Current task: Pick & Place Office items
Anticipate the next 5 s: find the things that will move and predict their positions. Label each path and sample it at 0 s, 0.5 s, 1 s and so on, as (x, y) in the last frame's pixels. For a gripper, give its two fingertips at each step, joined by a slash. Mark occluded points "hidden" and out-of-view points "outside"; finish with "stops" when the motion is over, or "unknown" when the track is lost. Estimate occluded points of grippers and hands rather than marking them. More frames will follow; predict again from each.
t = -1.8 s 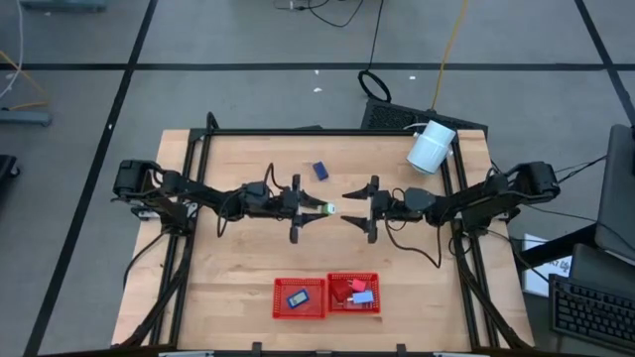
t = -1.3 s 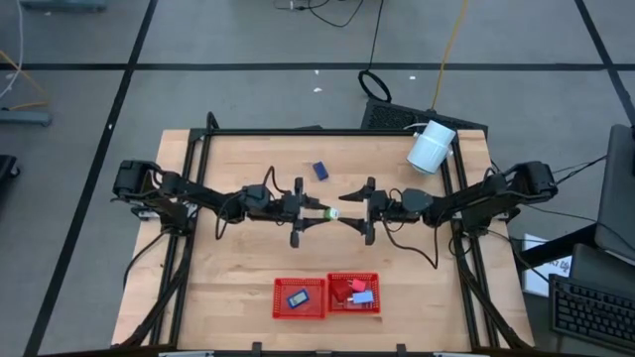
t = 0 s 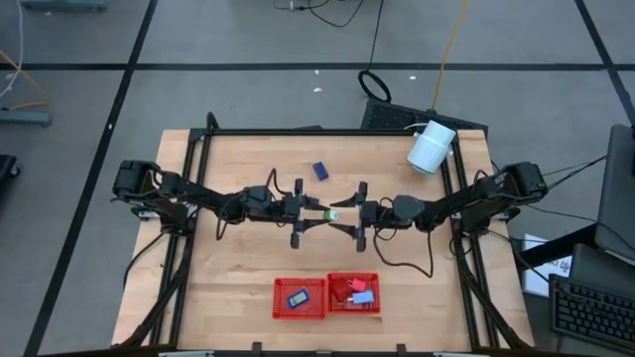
green and white pencil sharpener: (330, 214) (330, 214) (330, 214) (334, 219) (346, 244) (363, 275) (369, 281) stops
robot's left gripper: (330, 210)/(330, 220) (330, 211)/(330, 220) (330, 209)/(330, 221) (327, 204)/(327, 218) (305, 198)/(304, 209) (301, 195)/(301, 204) stops
robot's right gripper: (329, 222)/(331, 205) (331, 219)/(331, 208) (331, 219)/(331, 209) (332, 219)/(332, 210) (344, 249)/(343, 239) (366, 281)/(364, 271) (369, 288)/(367, 279) (373, 292)/(371, 283) (372, 291)/(370, 279) (368, 295)/(364, 284) (367, 287)/(365, 272)

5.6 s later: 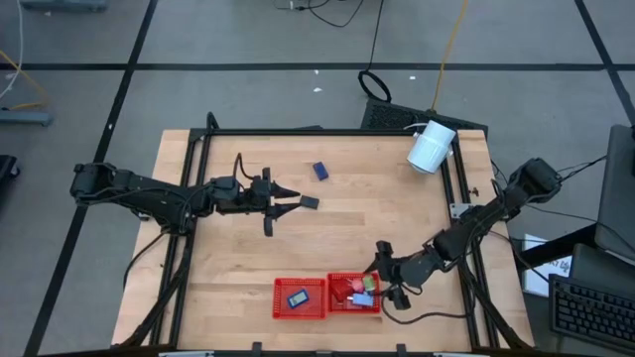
dark grey eraser: (310, 202) (310, 202) (310, 202) (310, 202) (310, 202) hidden hidden hidden hidden (307, 255) (302, 279)
robot's left gripper: (301, 194)/(301, 203) (303, 196)/(304, 206) (314, 203)/(317, 214) (311, 189)/(315, 209) (308, 191)/(311, 208) (308, 200)/(309, 216) (308, 206)/(310, 215) (311, 207)/(312, 216) (318, 211)/(318, 221) (305, 254)/(303, 265) (300, 275)/(298, 288)
robot's right gripper: (369, 294)/(364, 273) (370, 277)/(366, 257) (385, 244)/(384, 225) (399, 229)/(399, 210) stops

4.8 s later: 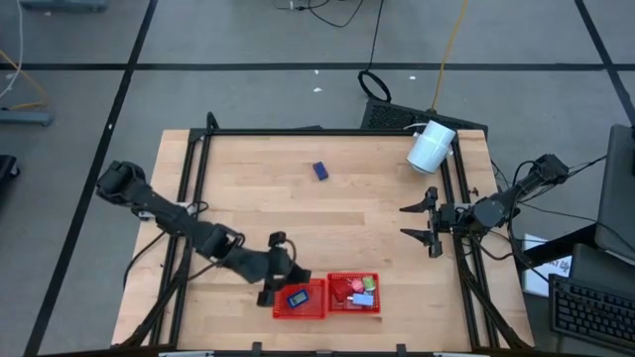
dark grey eraser: (302, 276) (302, 285) (308, 302) stops
robot's left gripper: (301, 269)/(299, 282) (302, 279)/(300, 292) (307, 299)/(305, 310) (309, 300)/(307, 312) (310, 301)/(309, 307) (317, 288)/(315, 295) (326, 223)/(326, 230) (324, 191)/(326, 198) (315, 162)/(326, 173) (314, 162)/(329, 170) (315, 164)/(331, 168)

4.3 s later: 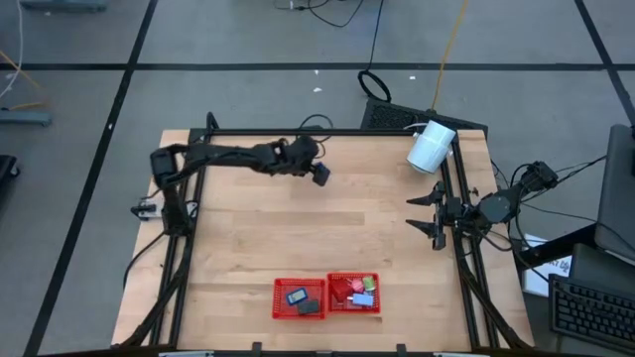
dark blue eraser: (320, 171) (321, 171) (321, 171) (321, 174) (317, 182) (315, 187) (318, 189) (323, 189) stops
robot's left gripper: (310, 163)/(324, 171) (318, 165)/(334, 170) (314, 164)/(330, 170) (314, 162)/(327, 172) (310, 181)/(322, 192) (297, 185)/(312, 193) (304, 187)/(320, 192) (310, 189)/(326, 193) (319, 188)/(335, 194) (317, 182)/(334, 187) (318, 187)/(334, 193)

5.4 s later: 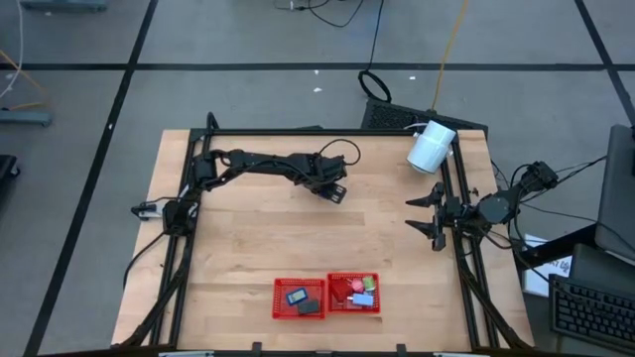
dark blue eraser: (327, 189) hidden hidden hidden hidden (297, 237) (291, 277) (299, 299) stops
robot's left gripper: (319, 189)/(328, 193) (316, 188)/(324, 198) (319, 193)/(324, 200) (328, 193)/(331, 202) (320, 202)/(323, 212) (301, 228)/(302, 238) (294, 272)/(292, 283) (302, 300)/(299, 311) (308, 294)/(306, 305) (295, 285)/(293, 293) (260, 242)/(256, 251)

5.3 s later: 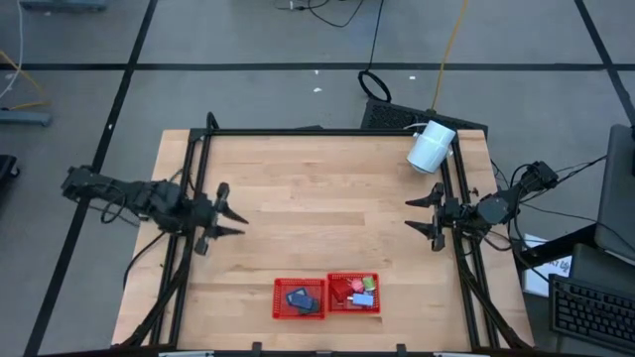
robot's left gripper: (249, 226)/(246, 235) (236, 207)/(234, 216) (248, 209)/(247, 216) stops
robot's right gripper: (406, 221)/(406, 204) (407, 219)/(408, 201) (407, 219)/(409, 200) (410, 219)/(411, 201) (411, 239)/(407, 220) (403, 217)/(404, 199) (397, 212)/(398, 196) stops

